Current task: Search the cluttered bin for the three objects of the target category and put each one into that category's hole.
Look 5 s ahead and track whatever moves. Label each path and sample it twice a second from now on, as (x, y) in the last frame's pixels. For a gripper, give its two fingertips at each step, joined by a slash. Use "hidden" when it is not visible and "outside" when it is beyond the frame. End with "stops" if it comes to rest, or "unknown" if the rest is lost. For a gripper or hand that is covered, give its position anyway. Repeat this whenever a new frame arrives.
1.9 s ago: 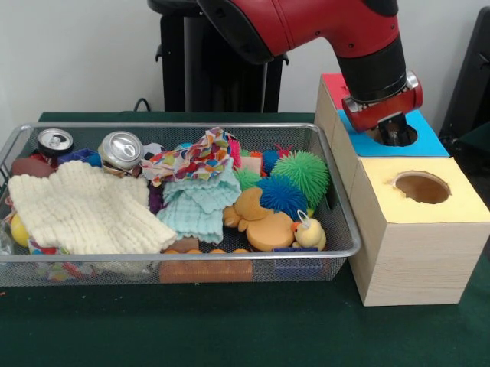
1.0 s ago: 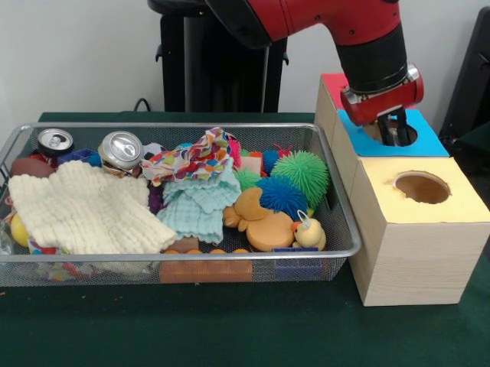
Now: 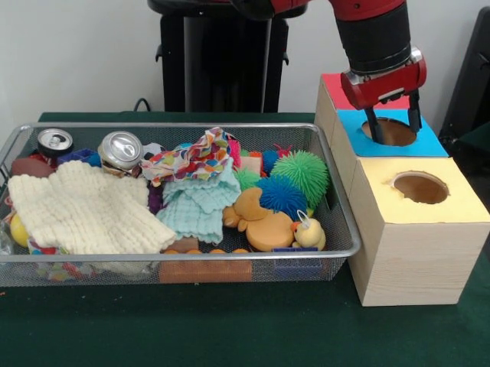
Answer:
robot gripper: (379, 143)/(416, 132) (361, 125)/(400, 115) (320, 104)/(359, 95) (282, 85)/(320, 79) (248, 75)/(286, 72) (210, 75)/(248, 74) (183, 87)/(219, 87) (182, 105)/(217, 104) (198, 129)/(231, 123) (207, 136)/(240, 130) (196, 140)/(229, 135)

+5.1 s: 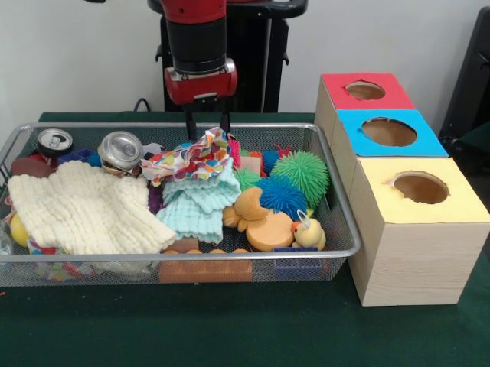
crumpled polka-dot paper: (191, 160) (191, 160) (191, 160) (189, 161) (186, 163) (179, 169) (179, 170) (185, 165) stops
robot gripper: (193, 141)/(226, 135) (178, 142)/(211, 136) (179, 152)/(212, 145) (184, 160)/(218, 153) (177, 163)/(213, 156) (163, 158)/(198, 153) (158, 157)/(193, 151) (181, 156)/(214, 149) (185, 156)/(217, 149) (173, 154)/(205, 148) (169, 156)/(201, 150)

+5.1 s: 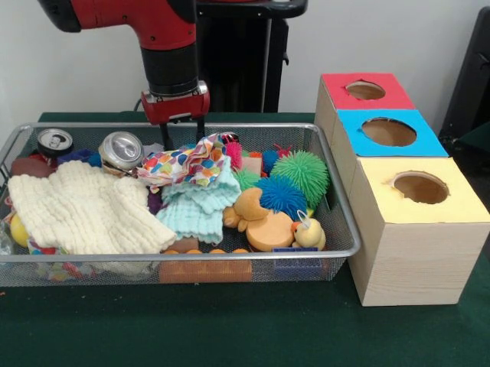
small globe ball: (188, 158) (189, 159) (190, 159) (190, 156) (191, 134) (189, 110) (189, 99) (207, 101) (263, 106) (301, 119) (297, 132)
robot gripper: (169, 157)/(201, 150) (175, 159)/(209, 152) (182, 159)/(202, 154) (182, 155)/(201, 151) (182, 131)/(201, 127) (178, 105)/(198, 102) (178, 93)/(199, 90) (196, 94)/(217, 90) (254, 102)/(275, 97) (292, 116)/(313, 108) (300, 126)/(326, 117)

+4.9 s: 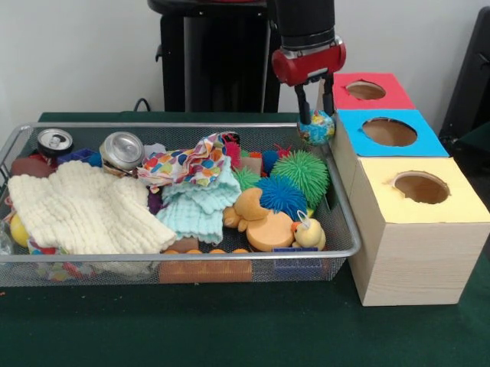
small globe ball: (316, 128) (258, 141) stops
robot gripper: (306, 125)/(329, 116) (288, 128)/(318, 119) (267, 125)/(298, 118) (226, 120)/(259, 115) (204, 123)/(237, 118) (202, 139)/(236, 133) (182, 138)/(218, 131) (152, 138)/(190, 132) (124, 149)/(166, 143) (118, 158)/(163, 153) (130, 166)/(174, 160)

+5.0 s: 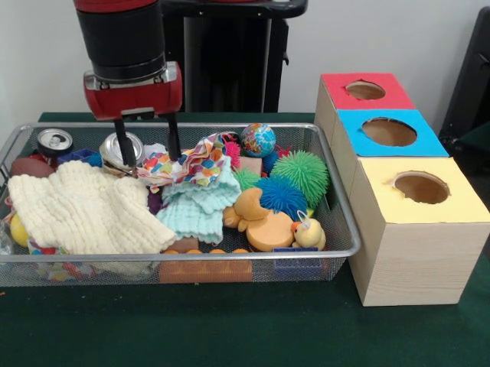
cream cloth: (89, 211) (89, 211) (89, 211) (89, 211) (89, 211) (89, 211) (90, 211) (91, 209) (93, 206) (95, 205) (102, 199)
crumpled polka-dot paper: (185, 164) (185, 164) (185, 164) (185, 164) (185, 164) (185, 164) (185, 164) (186, 163) (188, 163) (190, 162) (194, 155)
robot gripper: (131, 167)/(175, 161) (117, 175)/(162, 170) (92, 191)/(138, 187) (100, 206)/(145, 201) (110, 222)/(154, 217) (108, 234)/(151, 229) (116, 233)/(157, 227) (127, 223)/(164, 218) (142, 215)/(162, 212) (149, 212)/(164, 208) (149, 192)/(165, 190)

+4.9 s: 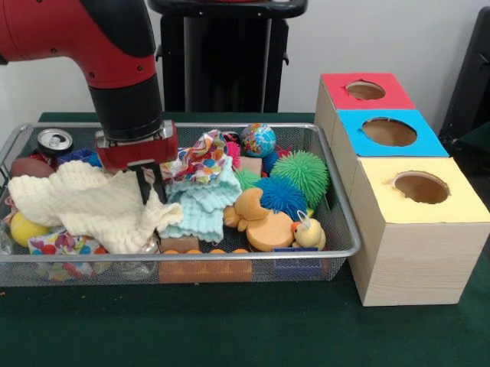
cream cloth: (96, 204) (126, 177) (166, 141) (208, 126) (250, 115) (273, 118) (269, 122) (276, 135) (279, 142) stops
light blue cloth: (201, 201) (197, 193) (204, 176) (232, 177) (269, 172) (287, 168) (285, 169) (283, 171) stops
crumpled polka-dot paper: (192, 160) (201, 138) (216, 126) hidden (230, 106) (237, 104) (233, 107) (240, 110) stops
robot gripper: (147, 206)/(163, 203) (155, 139)/(172, 136) (196, 89)/(212, 86) (244, 76)/(260, 73) (288, 75)/(303, 72) (302, 76)/(316, 73) (284, 82)/(300, 79) (270, 89)/(298, 84) (260, 91)/(294, 86) (226, 76)/(262, 73) (191, 78)/(228, 76)

